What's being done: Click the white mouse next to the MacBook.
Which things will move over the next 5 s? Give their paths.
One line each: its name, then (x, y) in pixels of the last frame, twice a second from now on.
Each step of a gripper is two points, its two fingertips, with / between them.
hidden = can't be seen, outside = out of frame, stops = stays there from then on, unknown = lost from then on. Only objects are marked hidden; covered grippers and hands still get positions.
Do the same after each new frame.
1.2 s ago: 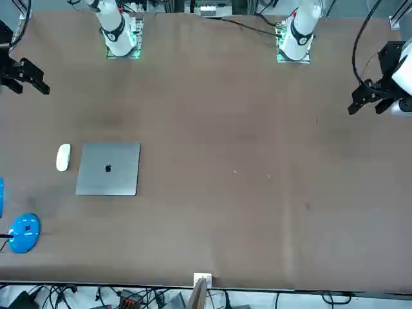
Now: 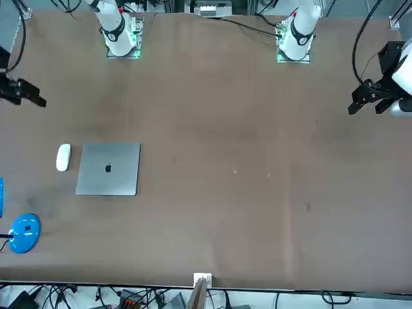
left gripper: (44, 106)/(17, 104) (42, 121)/(20, 121) (46, 129)/(31, 130) (51, 135)/(42, 135) (57, 139)/(51, 139) (63, 141)/(58, 141) (68, 143)/(64, 144) (71, 146)/(67, 146) (71, 147)/(67, 147) (68, 147)/(64, 147) (61, 145)/(50, 145)

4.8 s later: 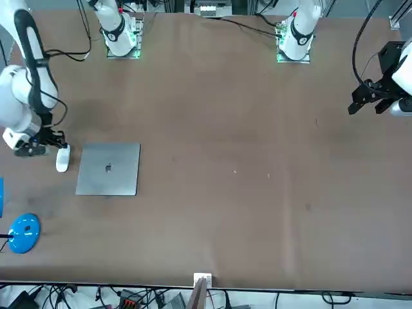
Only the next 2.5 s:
left gripper: (67, 147)/(62, 147) (55, 143)/(38, 144) (40, 127)/(16, 127) (34, 113)/(6, 110) (37, 101)/(9, 99) (41, 96)/(12, 95)

